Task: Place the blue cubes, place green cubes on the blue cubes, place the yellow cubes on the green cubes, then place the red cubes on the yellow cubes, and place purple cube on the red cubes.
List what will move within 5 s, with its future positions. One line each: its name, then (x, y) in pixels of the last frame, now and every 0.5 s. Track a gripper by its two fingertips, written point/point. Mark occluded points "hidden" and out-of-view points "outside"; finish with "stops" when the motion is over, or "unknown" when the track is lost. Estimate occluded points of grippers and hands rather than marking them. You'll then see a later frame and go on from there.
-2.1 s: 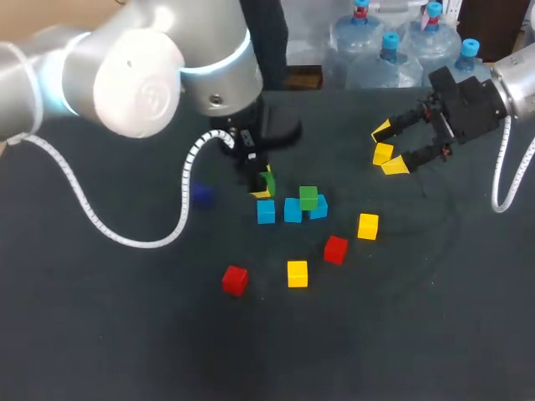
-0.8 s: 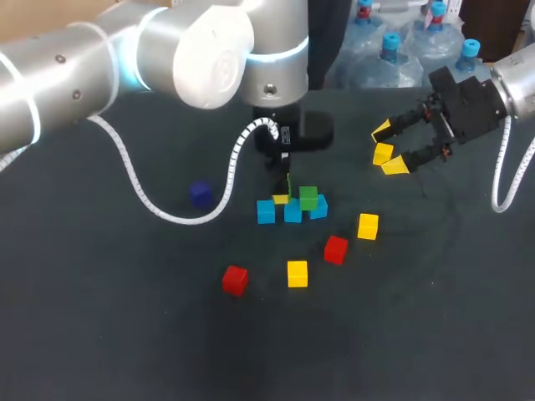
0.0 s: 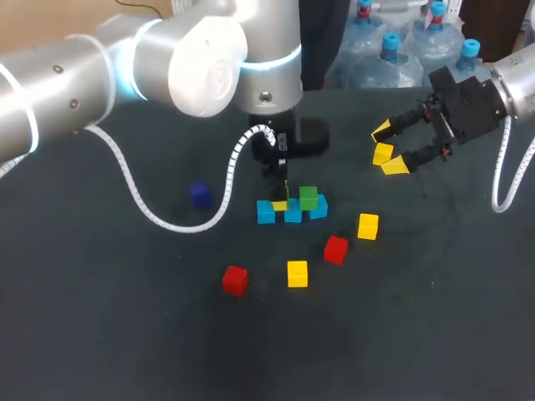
robot's left gripper: (281, 195)/(281, 206) (282, 196)/(281, 207) (281, 197)/(281, 208) (279, 195)/(278, 207) (280, 196)/(280, 207) (280, 196)/(280, 207) (281, 192)/(280, 212) (286, 169)/(283, 204) (261, 161)/(259, 201) (241, 157)/(239, 201) (226, 159)/(226, 202)

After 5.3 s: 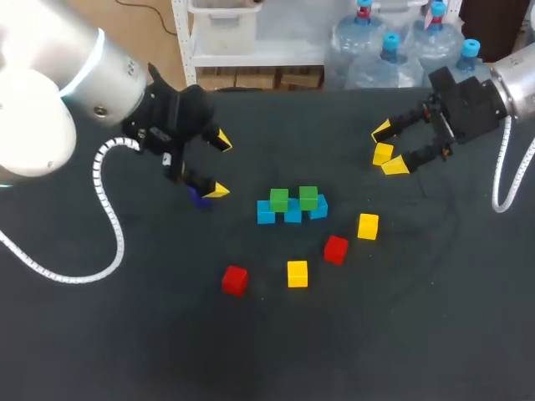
robot's right gripper: (383, 169)/(375, 139) (386, 171)/(373, 139) (383, 181)/(376, 150) (377, 209)/(369, 177) (379, 223)/(372, 192) (369, 237)/(366, 206) (375, 239)/(368, 207) (371, 239)/(364, 208) (368, 242)/(362, 211) (369, 241)/(364, 211) (367, 233)/(365, 222)

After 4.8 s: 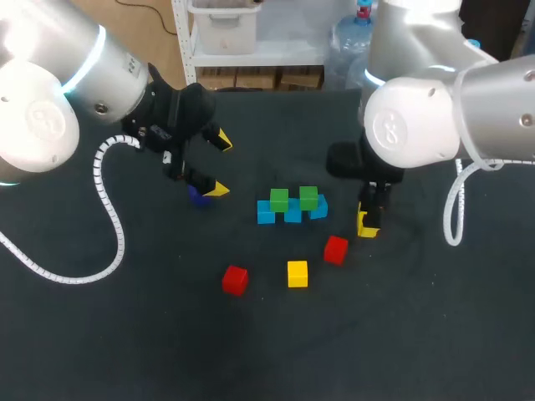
yellow cube: (367, 224) (365, 211) (353, 178) (319, 178) (309, 181) (299, 185) (296, 188) stops
robot's right gripper: (368, 236)/(365, 217) (365, 224)/(363, 213) (356, 190)/(353, 177) (323, 189)/(319, 175) (300, 195)/(296, 182) (299, 197)/(295, 184) (297, 200)/(294, 188) (297, 201)/(294, 189) (296, 199)/(293, 187) stops

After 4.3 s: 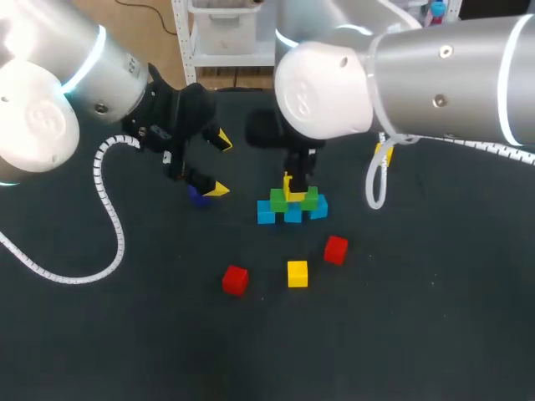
robot's right gripper: (295, 199)/(292, 188) (294, 199)/(291, 187) (294, 198)/(291, 186) (294, 198)/(291, 186) (294, 198)/(292, 186) (294, 204)/(288, 170) (309, 181)/(307, 145) (336, 178)/(336, 160) (337, 185)/(337, 185) (328, 189)/(328, 189) (324, 189)/(324, 189)

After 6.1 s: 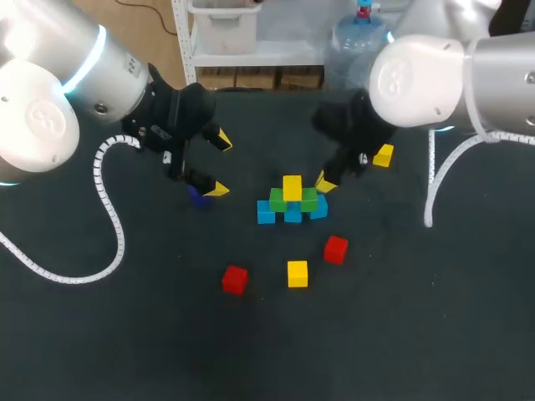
robot's right gripper: (321, 190)/(321, 189) (332, 179)/(332, 178) (352, 167)/(352, 166) (365, 159)/(367, 150) (381, 166)/(388, 135) (389, 151)/(394, 121) (390, 158)/(391, 132) (380, 159)/(381, 135) (385, 163)/(386, 138) (381, 165)/(382, 142) (381, 163)/(382, 148)

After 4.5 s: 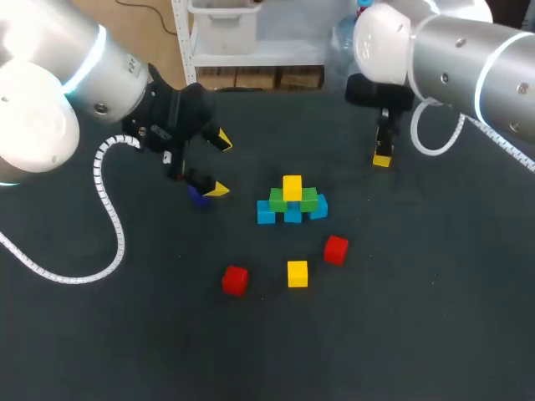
yellow cube: (383, 155) (383, 155) (383, 154) (374, 153) (354, 156) (334, 159) (323, 175) (318, 183) (318, 186) stops
robot's right gripper: (381, 165)/(382, 142) (381, 163)/(382, 148) (381, 162)/(382, 149) (381, 157)/(380, 149) (362, 149)/(359, 139) (335, 168)/(332, 157) (321, 185)/(319, 172) (317, 192)/(315, 179) (317, 196)/(315, 183) stops

